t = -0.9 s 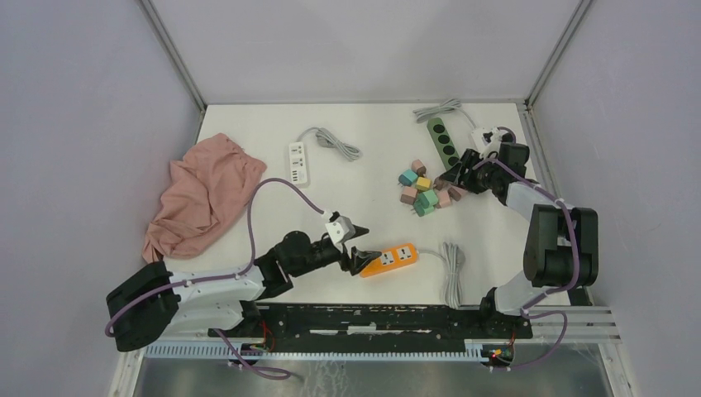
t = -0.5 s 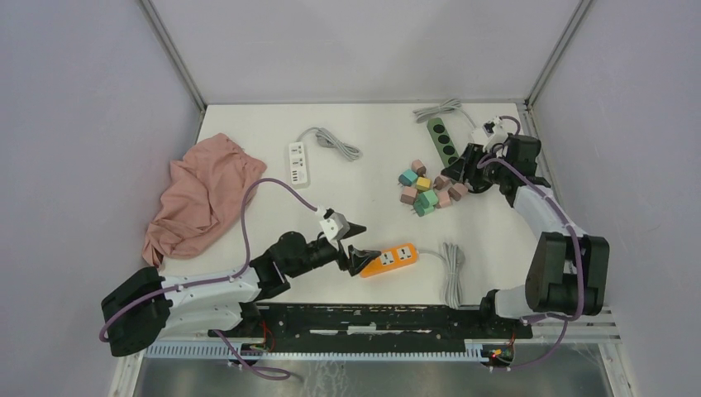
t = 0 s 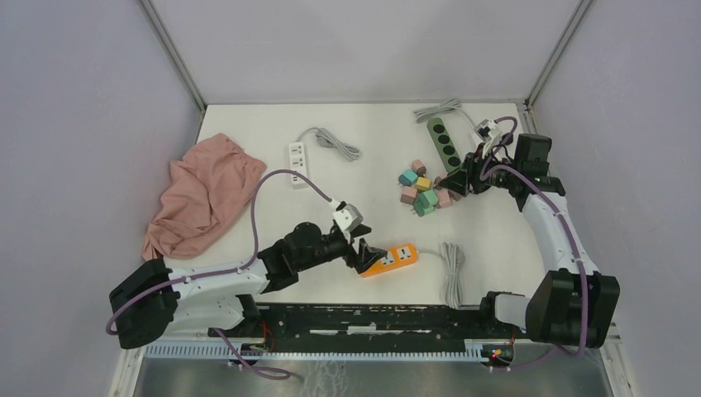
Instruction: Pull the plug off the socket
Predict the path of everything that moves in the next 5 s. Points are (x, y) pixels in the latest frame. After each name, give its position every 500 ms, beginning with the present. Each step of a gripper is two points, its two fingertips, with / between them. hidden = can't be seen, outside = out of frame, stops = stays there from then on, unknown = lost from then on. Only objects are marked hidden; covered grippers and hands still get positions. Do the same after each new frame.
orange power strip: (389, 260) (389, 260) (389, 260) (389, 260) (381, 261) (352, 255) (319, 238) (311, 224) (308, 217) stops
robot's left gripper: (372, 230)/(386, 251) (383, 233)/(401, 250) (382, 241)/(402, 259) (383, 248)/(398, 264) (384, 249)/(396, 262) (348, 244)/(362, 256) (301, 224)/(318, 224) (296, 211)/(321, 207) (307, 197)/(334, 197) (311, 178)/(334, 187) (296, 165)/(320, 178)
robot's right gripper: (439, 182)/(448, 175) (442, 186)/(450, 177) (444, 186)/(452, 177) (445, 186)/(453, 177) (445, 185)/(453, 177) (446, 185)/(454, 176) (445, 185)/(453, 177) (446, 185)/(454, 176) (448, 189)/(457, 179) (462, 171)/(484, 146) (466, 154)/(490, 132)

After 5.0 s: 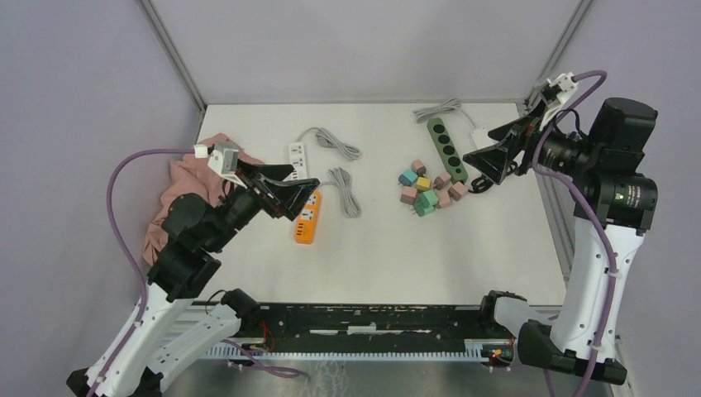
robot's right gripper: (466, 153)/(490, 132) (472, 138)/(499, 126) stops

